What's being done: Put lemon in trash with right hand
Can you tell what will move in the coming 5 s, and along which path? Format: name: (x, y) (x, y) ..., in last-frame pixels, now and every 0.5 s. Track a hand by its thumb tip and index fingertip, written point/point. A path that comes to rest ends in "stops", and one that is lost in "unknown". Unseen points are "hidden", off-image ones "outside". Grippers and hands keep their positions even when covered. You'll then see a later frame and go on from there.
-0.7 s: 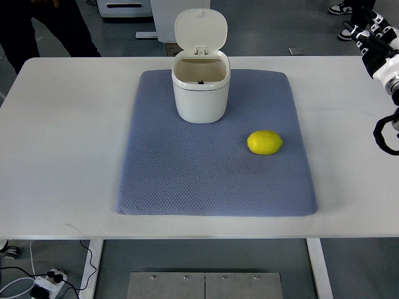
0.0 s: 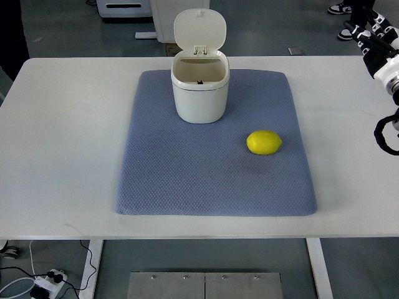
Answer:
yellow lemon: (264, 143) (264, 143) (264, 143) (264, 143) (264, 143) (264, 143) (264, 143) (264, 143) (265, 142) (266, 139) (280, 121)
black and white robot hand: (345, 23)/(364, 8) (354, 20)/(374, 5) (362, 16)/(384, 2) (350, 38)/(367, 17) (307, 98)/(313, 60) (289, 141)/(285, 105) (279, 149)/(274, 114) (269, 156)/(263, 123) (264, 156)/(258, 127) (262, 150)/(257, 125) (276, 132)/(272, 107)

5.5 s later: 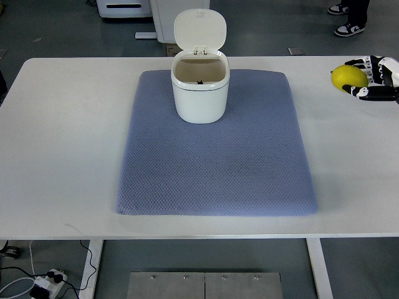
yellow lemon: (350, 78) (324, 54) (293, 29) (238, 41) (210, 64) (204, 64) (203, 59) (204, 58) hidden hidden hidden
black and white robot hand: (343, 87)/(345, 64) (317, 64)/(319, 37) (288, 39)/(289, 10) (233, 51)/(230, 22) (205, 74)/(201, 48) (198, 73)/(195, 49) (197, 66)/(193, 42) (201, 67)/(196, 38) (206, 72)/(202, 36) (245, 62)/(240, 23) (316, 58)/(317, 28)

